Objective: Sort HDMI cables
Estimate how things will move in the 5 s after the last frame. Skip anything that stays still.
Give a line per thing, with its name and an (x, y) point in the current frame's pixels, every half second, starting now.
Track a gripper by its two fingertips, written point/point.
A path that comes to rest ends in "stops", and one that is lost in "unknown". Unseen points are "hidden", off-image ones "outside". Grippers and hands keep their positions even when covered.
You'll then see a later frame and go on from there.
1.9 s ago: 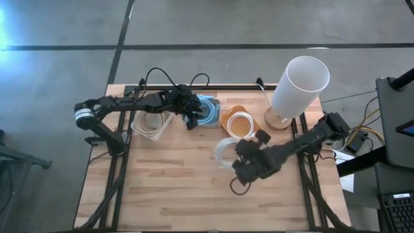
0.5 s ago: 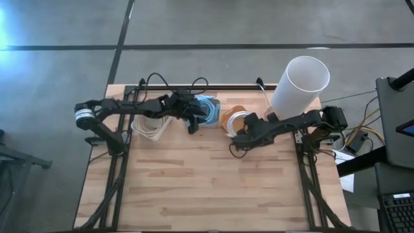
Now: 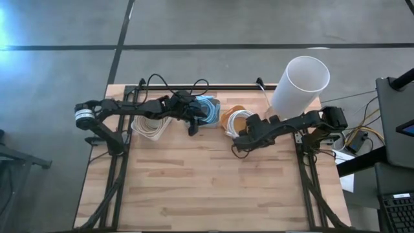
robot's left gripper: (207, 116)/(208, 122) (207, 116)/(208, 122) (207, 117)/(208, 123) (208, 117)/(208, 123) (208, 116)/(209, 123) (208, 116)/(209, 122) (209, 116)/(209, 122) (197, 122)/(197, 129) (171, 125)/(172, 133) (160, 123)/(161, 131) (160, 127)/(161, 134)
robot's right gripper: (256, 124)/(261, 122) (238, 128)/(240, 127) (235, 133)/(235, 133) (240, 127)/(240, 127) (233, 135)/(233, 135) (235, 131)/(235, 131) (230, 130)/(230, 130) (241, 134)/(241, 134) (256, 134)/(256, 134) (264, 134)/(264, 134) (264, 134)/(264, 134)

